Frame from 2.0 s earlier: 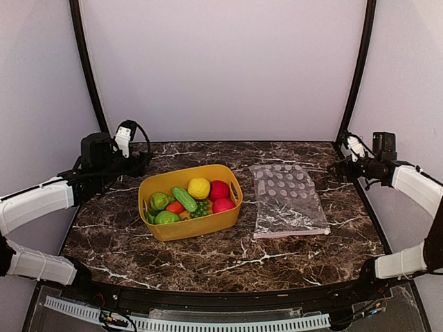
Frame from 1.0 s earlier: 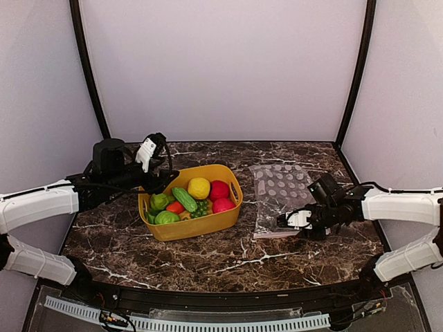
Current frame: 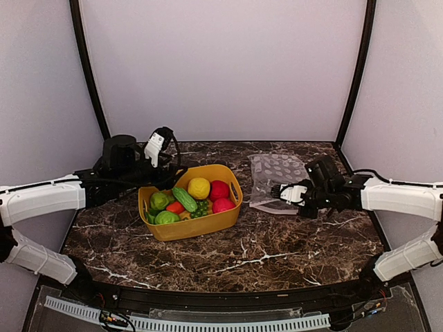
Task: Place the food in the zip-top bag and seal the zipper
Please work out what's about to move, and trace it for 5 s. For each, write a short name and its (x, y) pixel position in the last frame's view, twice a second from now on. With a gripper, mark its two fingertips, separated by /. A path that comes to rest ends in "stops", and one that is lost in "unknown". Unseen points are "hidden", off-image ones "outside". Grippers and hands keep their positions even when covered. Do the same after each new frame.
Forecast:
clear zip-top bag: (280, 184) (279, 174) (279, 163) (278, 161) (279, 162) (280, 163) (279, 155) (287, 140) (313, 129) (302, 147) (293, 163)
robot's left gripper: (173, 158)/(187, 169) (241, 161)/(263, 163) (258, 161)/(279, 158) (254, 167)/(270, 162) (266, 160)/(266, 159) (274, 155)/(274, 155) (272, 159)/(273, 159) (273, 159)/(290, 158) (226, 159)/(248, 164) (187, 168)/(214, 174) (183, 178)/(212, 184)
robot's right gripper: (293, 200)/(293, 200) (289, 154)/(289, 154) (283, 159)/(284, 159) (284, 162)/(284, 161) (282, 164)/(286, 159) (280, 161)/(287, 153) (299, 138)/(299, 138) (313, 127)/(313, 127) (338, 114)/(338, 114) (302, 147)/(302, 147) (290, 163)/(290, 163)

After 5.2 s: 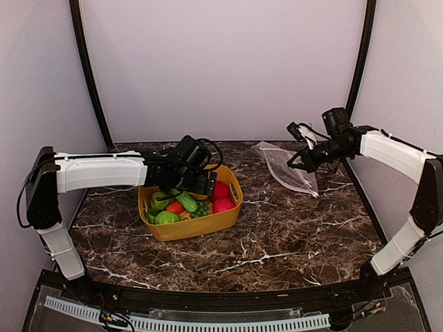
clear zip-top bag: (290, 169) (289, 169) (289, 169) (289, 169) (290, 167) (302, 137) (306, 159) (294, 166) stops
yellow lemon: (199, 188) (199, 188) (199, 188) (199, 187) (200, 183) (227, 156) (247, 155) (276, 155) stops
robot's left gripper: (185, 179)/(213, 184) (189, 181)/(217, 185) (190, 185)/(214, 189) (190, 188)/(210, 191) (191, 177)/(210, 180) (207, 160)/(228, 164) (233, 154)/(252, 159) (266, 152)/(280, 155) (272, 163)/(287, 165) (267, 163)/(284, 163) (266, 157)/(283, 155)
robot's right gripper: (289, 164)/(289, 164) (288, 165)/(288, 165) (288, 165)/(288, 165) (288, 165)/(288, 165) (289, 164)/(289, 164) (324, 125)/(324, 124) (314, 150)/(314, 150) (286, 160)/(286, 160) (287, 155)/(287, 155) (290, 150)/(290, 150) (284, 153)/(284, 153)

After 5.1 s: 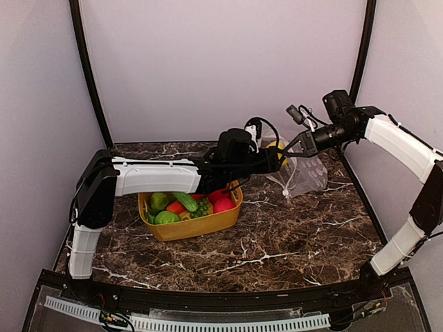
clear zip-top bag: (296, 165) (295, 161) (295, 159) (296, 160) (297, 154) (301, 136) (312, 127) (300, 150) (293, 158) stops
yellow lemon: (278, 154) (295, 169) (309, 180) (311, 181) (311, 179) (298, 162) (314, 151) (311, 163) (306, 168) stops
robot's left gripper: (268, 156)/(284, 154) (269, 158)/(291, 155) (278, 152)/(296, 151) (265, 156)/(282, 153) (273, 159)/(275, 159) (274, 131)/(283, 129) (249, 150)/(269, 153) (195, 182)/(215, 184) (173, 194)/(191, 188) (167, 195)/(182, 187) (170, 197)/(184, 188)
robot's right gripper: (284, 153)/(284, 153) (291, 146)/(291, 146) (295, 143)/(296, 143) (295, 145)/(295, 145) (299, 142)/(299, 142) (321, 104)/(321, 104) (329, 104)/(330, 103) (298, 144)/(298, 144) stops

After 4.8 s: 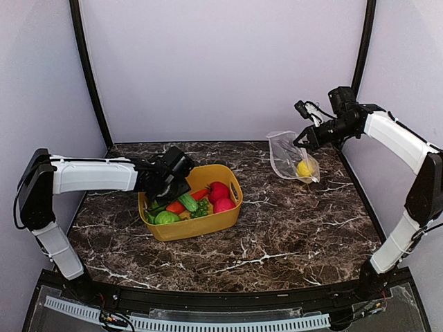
clear zip-top bag: (292, 158) (292, 158) (292, 158) (292, 159) (290, 160) (290, 160) (286, 161) (283, 160) (282, 159) (284, 158) (286, 157)
yellow lemon: (305, 169) (305, 170) (305, 170) (305, 170) (301, 171) (296, 175) (287, 181) (283, 184) stops
green cucumber: (184, 199) (185, 199) (188, 198) (198, 186) (233, 153) (283, 130) (298, 134) (293, 141) (291, 170) (291, 186) (291, 186)
robot's left gripper: (168, 195)/(183, 186) (176, 197)/(189, 188) (181, 196)/(190, 190) (192, 182)/(202, 177) (227, 146)/(238, 144) (278, 121)/(290, 125) (292, 128)/(306, 134) (288, 125)/(302, 128) (278, 126)/(300, 129) (281, 127)/(306, 132) (258, 131)/(278, 130)

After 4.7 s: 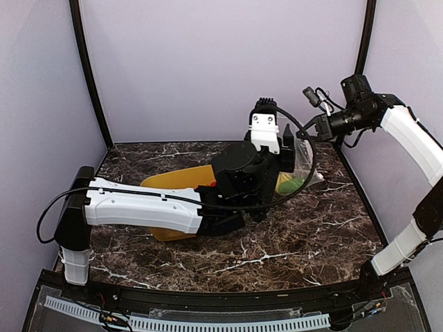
clear zip-top bag: (287, 157) (285, 157) (287, 150) (291, 144) (288, 149) (277, 159) stops
yellow lemon: (284, 183) (281, 183) (279, 176) (281, 166) (281, 168) (277, 176) stops
green cucumber: (291, 185) (290, 186) (290, 179) (293, 170) (293, 173) (287, 184) stops
robot's left gripper: (266, 124)/(287, 126) (256, 137)/(271, 135) (271, 136)/(276, 136) (283, 118)/(283, 118) (262, 168)/(283, 169) (191, 145)/(223, 147) (174, 161)/(202, 165) (188, 151)/(210, 153) (214, 175)/(233, 181) (209, 186)/(229, 190) (208, 188)/(230, 192)
robot's right gripper: (298, 135)/(298, 135) (294, 137)/(294, 137) (291, 130)/(291, 130) (311, 98)/(311, 98) (297, 138)/(297, 138) (290, 141)/(290, 141) stops

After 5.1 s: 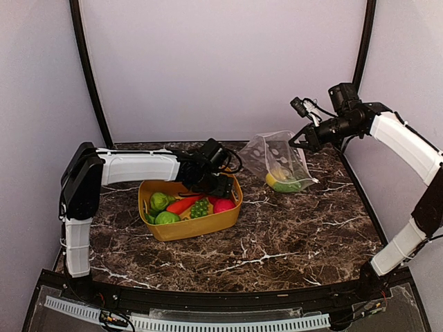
clear zip-top bag: (278, 161) (278, 161) (278, 161) (280, 158) (288, 143) (288, 146) (283, 160) (281, 160) (278, 160) (274, 164) (275, 165)
yellow lemon: (276, 178) (276, 178) (276, 178) (276, 177) (278, 171) (287, 170) (294, 178) (287, 179) (286, 185) (285, 190) (284, 192)
green cucumber: (287, 186) (287, 186) (287, 186) (288, 184) (293, 172) (296, 174) (295, 185) (287, 186) (279, 187) (271, 188) (275, 191)
dark red round fruit: (219, 191) (219, 191) (219, 191) (218, 189) (214, 180) (234, 168) (262, 155) (271, 155) (272, 144) (272, 169) (273, 173)
robot's left gripper: (209, 188)/(230, 192) (209, 189)/(229, 193) (210, 188)/(226, 192) (211, 189)/(227, 193) (208, 175)/(225, 179) (213, 167)/(231, 171) (250, 151)/(265, 158) (266, 152)/(281, 161) (260, 142)/(278, 145) (255, 140)/(279, 142) (262, 141)/(284, 144)
robot's right gripper: (290, 144)/(290, 143) (290, 144)/(291, 144) (290, 144)/(290, 144) (290, 144)/(290, 144) (306, 124)/(306, 124) (297, 137)/(297, 137) (282, 145)/(282, 145) (280, 141)/(280, 141) (278, 137)/(278, 137) stops

